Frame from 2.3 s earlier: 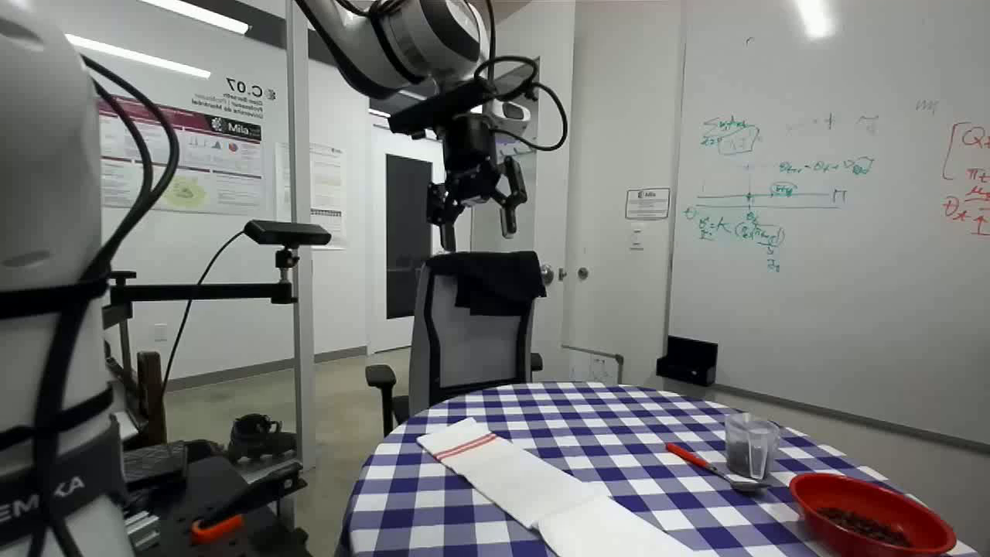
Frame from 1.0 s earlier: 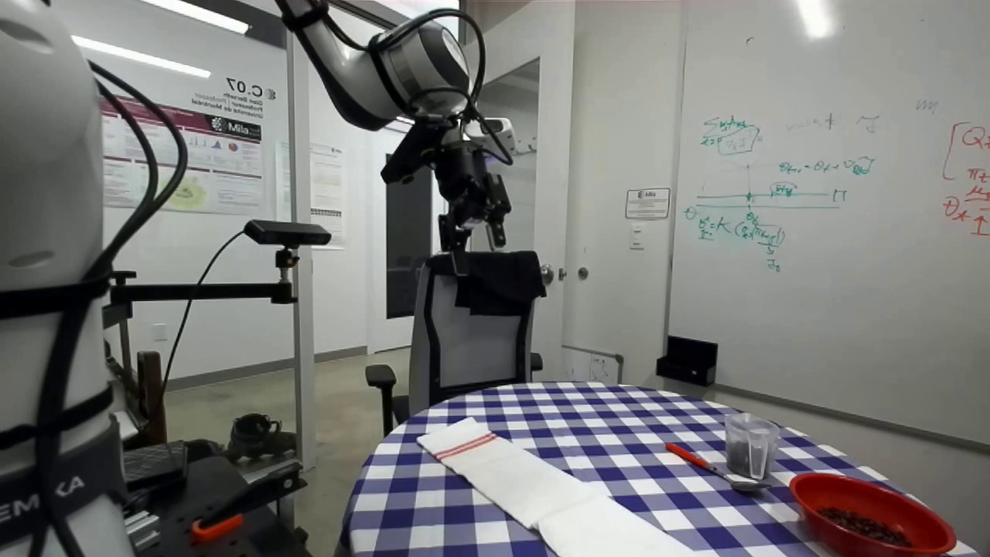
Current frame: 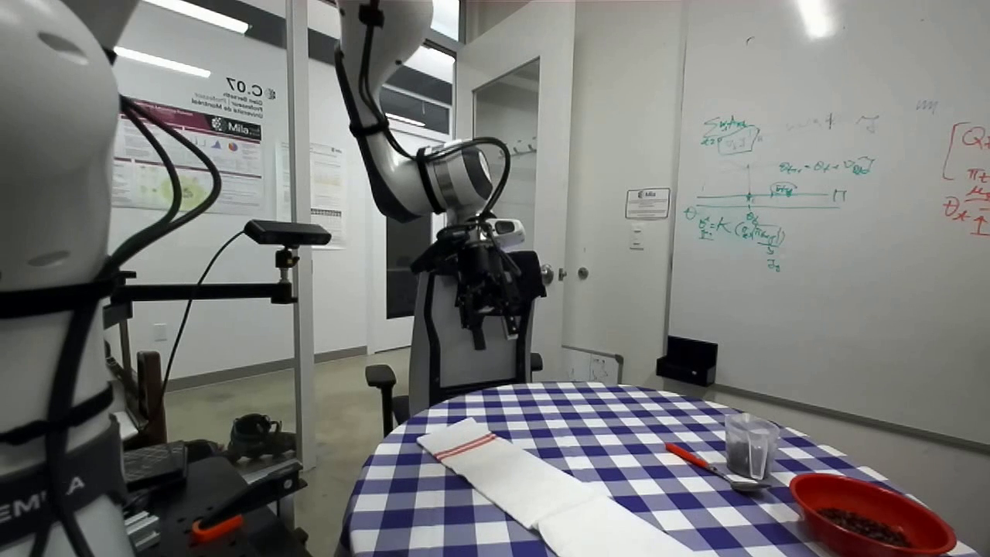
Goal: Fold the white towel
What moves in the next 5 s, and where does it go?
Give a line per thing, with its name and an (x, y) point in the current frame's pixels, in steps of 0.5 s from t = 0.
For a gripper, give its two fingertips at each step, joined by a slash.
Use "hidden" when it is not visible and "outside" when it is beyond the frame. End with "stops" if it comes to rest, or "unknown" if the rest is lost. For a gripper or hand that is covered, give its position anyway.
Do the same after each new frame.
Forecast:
white towel with red stripes: (551, 498) (551, 498) (551, 498) (551, 498) (551, 498) (551, 498) (551, 498) (552, 498) (551, 497) (549, 489) (549, 475)
gripper: (513, 339)/(484, 349) (519, 350)/(494, 358) (498, 364)/(475, 369) (484, 383)/(460, 387) (475, 402)/(451, 406) (470, 417)/(445, 422) (475, 422)/(453, 427) (472, 428)/(464, 430) (469, 429)/(468, 429) (473, 396)/(472, 396) (483, 363)/(483, 363)

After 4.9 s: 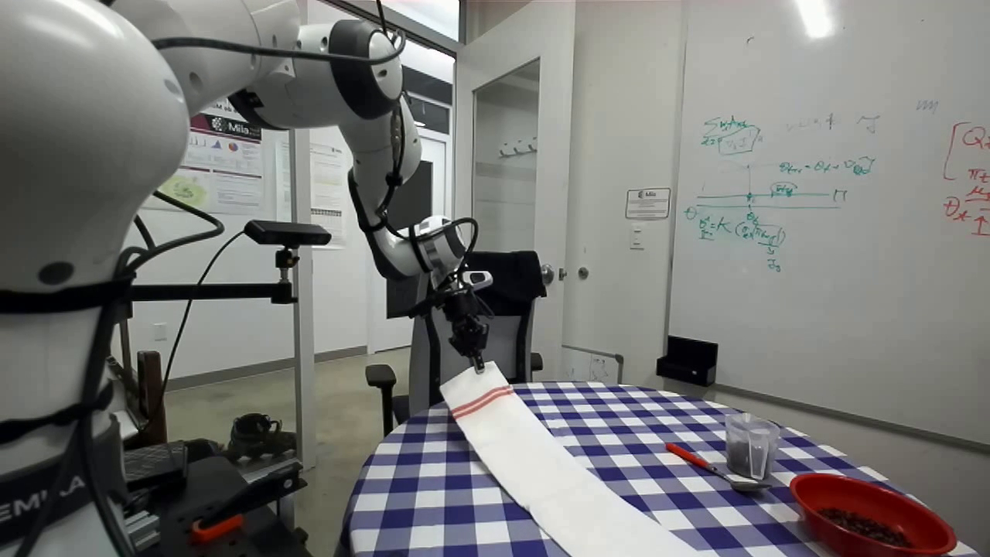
white towel with red stripes: (549, 478) (547, 465) (544, 450) (542, 438) (536, 419) (535, 403) (549, 393) (564, 381) (577, 367) (591, 343) (602, 371)
gripper: (482, 371)/(481, 371) (485, 336)/(484, 336) (476, 306)/(475, 306) (476, 280)/(475, 280) (479, 250)/(478, 250) (512, 229)/(511, 229) (551, 225)/(550, 226) (585, 201)/(584, 202) (594, 187)/(592, 189) (614, 161)/(613, 163) (626, 194)/(625, 196)

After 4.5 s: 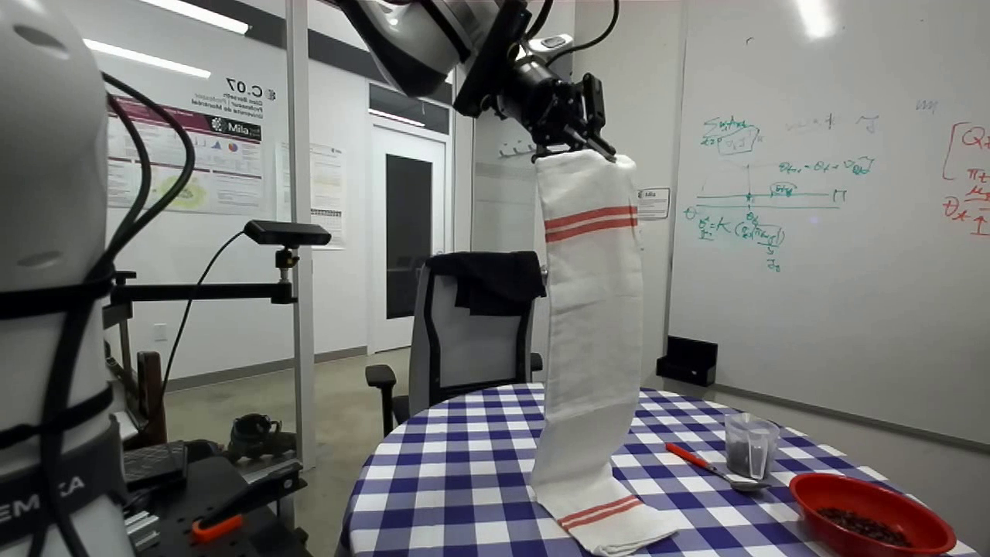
white towel with red stripes: (592, 342) (603, 373) (613, 391) (623, 404) (631, 407) (639, 409) (630, 417) (617, 426) (603, 435) (593, 430) (587, 440)
gripper: (616, 160)/(615, 162) (626, 199)/(625, 201) (636, 246)/(634, 248) (658, 239)/(657, 240) (669, 225)/(668, 227) (684, 244)/(683, 246) (677, 276)/(676, 278) (634, 304)/(633, 305) (607, 304)/(606, 305) (592, 307)/(591, 308) (581, 321)/(580, 322)

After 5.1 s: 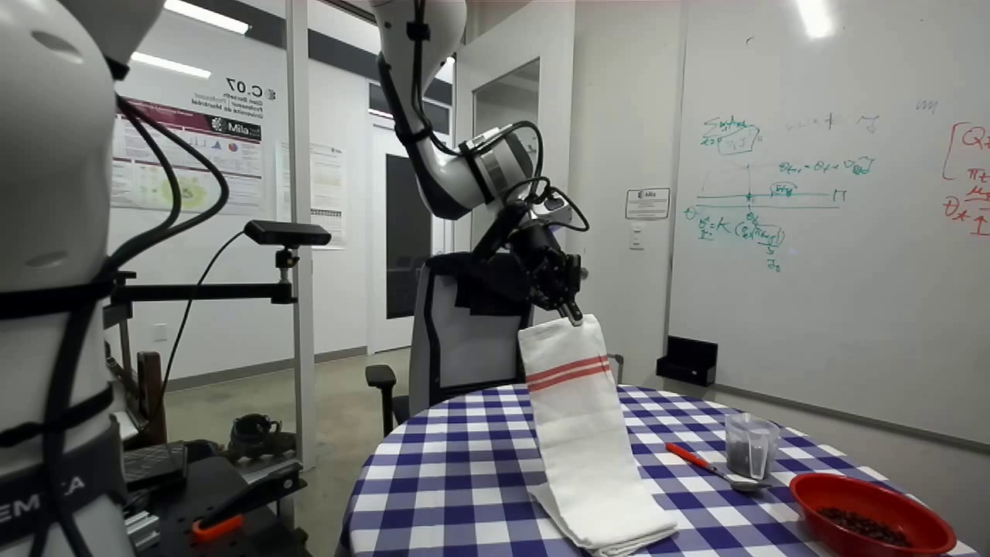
white towel with red stripes: (586, 441) (586, 451) (586, 461) (587, 471) (592, 478) (597, 486) (599, 495) (599, 502) stops
gripper: (580, 324)/(579, 325) (581, 349)/(580, 350) (580, 370)/(579, 371) (595, 387)/(593, 388) (614, 401)/(613, 402) (619, 423)/(618, 424) (625, 440)/(624, 441) (624, 462)/(623, 463) (633, 478)/(631, 478) (641, 487)/(637, 488) (659, 479)/(628, 494)

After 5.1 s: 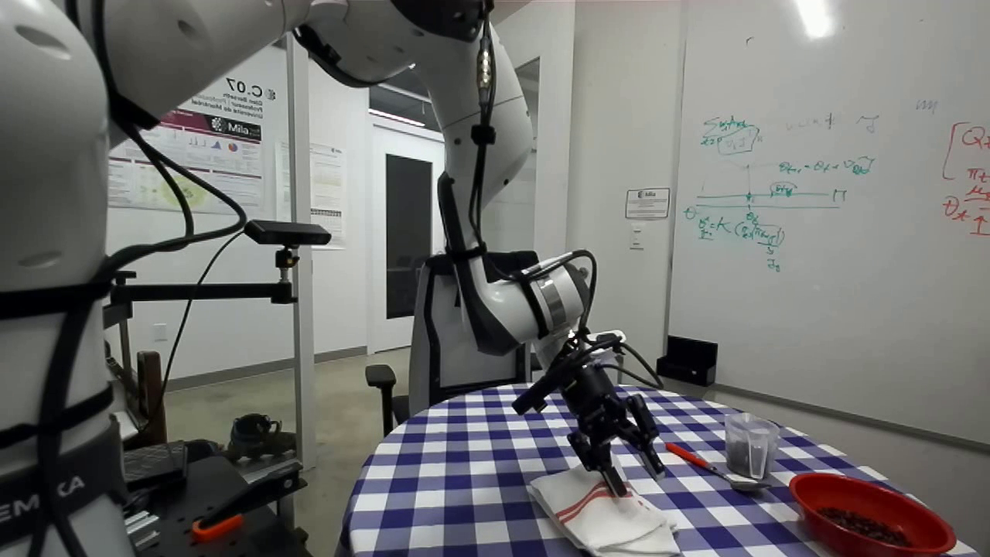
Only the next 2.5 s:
gripper: (659, 477)/(625, 493) (644, 443)/(605, 453) (627, 386)/(590, 392) (595, 320)/(556, 322) (553, 263)/(508, 260) (536, 241)/(487, 241)

